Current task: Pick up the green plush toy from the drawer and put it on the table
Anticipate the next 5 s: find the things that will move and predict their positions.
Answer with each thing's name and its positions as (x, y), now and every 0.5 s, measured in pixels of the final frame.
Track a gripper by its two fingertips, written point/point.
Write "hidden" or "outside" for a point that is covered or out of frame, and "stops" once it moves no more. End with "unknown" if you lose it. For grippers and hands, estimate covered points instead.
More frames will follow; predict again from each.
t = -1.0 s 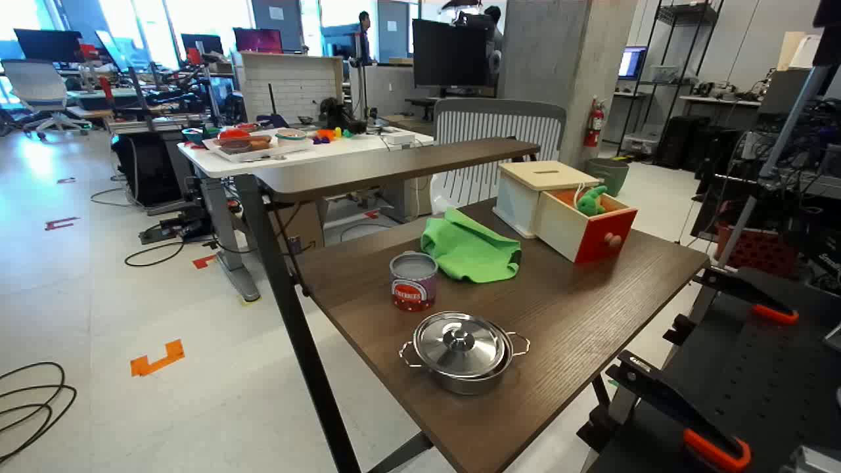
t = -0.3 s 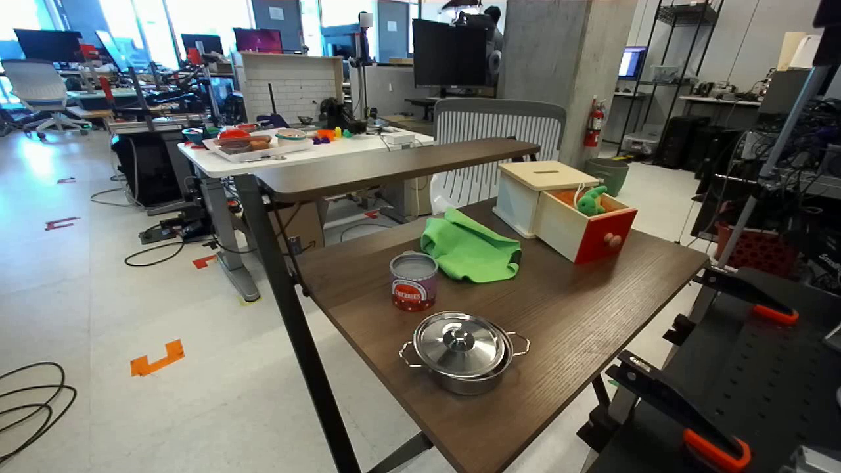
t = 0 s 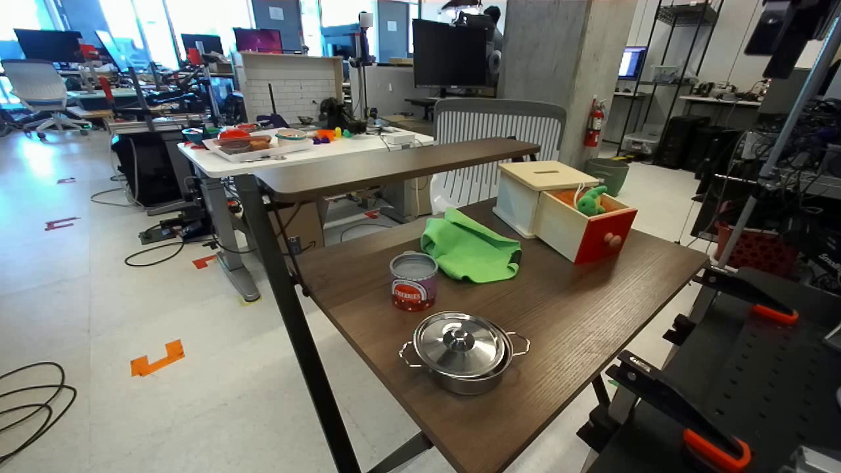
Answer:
green plush toy: (591, 201) (591, 201) (591, 201) (591, 201) (591, 201) (591, 201) (591, 201) (591, 202) (590, 198) (582, 181) (575, 192)
gripper: (776, 77)/(760, 57) (713, 110)/(679, 104) (669, 138)/(627, 136) (652, 148)/(609, 148) (653, 165)/(609, 167) (643, 181)/(601, 184) (624, 195)/(582, 198) (600, 203)/(581, 204) (594, 201)/(591, 201) (587, 168)/(584, 168) (573, 182)/(570, 182)

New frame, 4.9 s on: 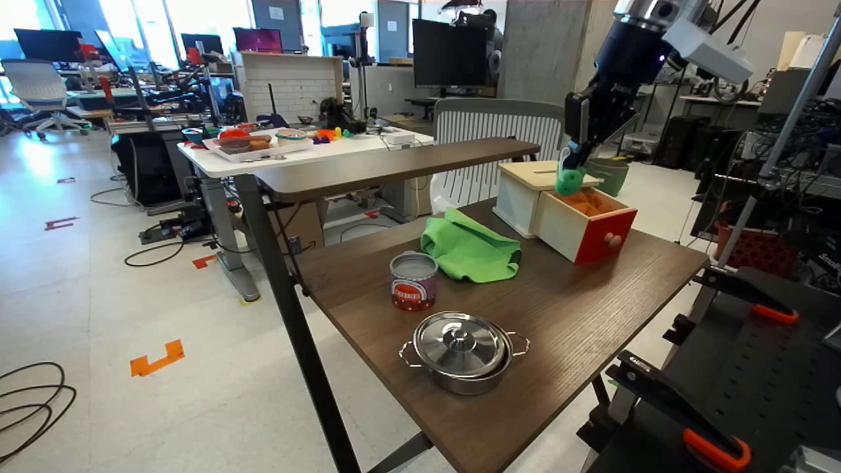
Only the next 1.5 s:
green plush toy: (570, 175) (589, 241) (586, 288) (577, 291)
gripper: (573, 169)/(570, 169) (590, 231)/(587, 232) (587, 277)/(584, 279) (578, 276)/(564, 285)

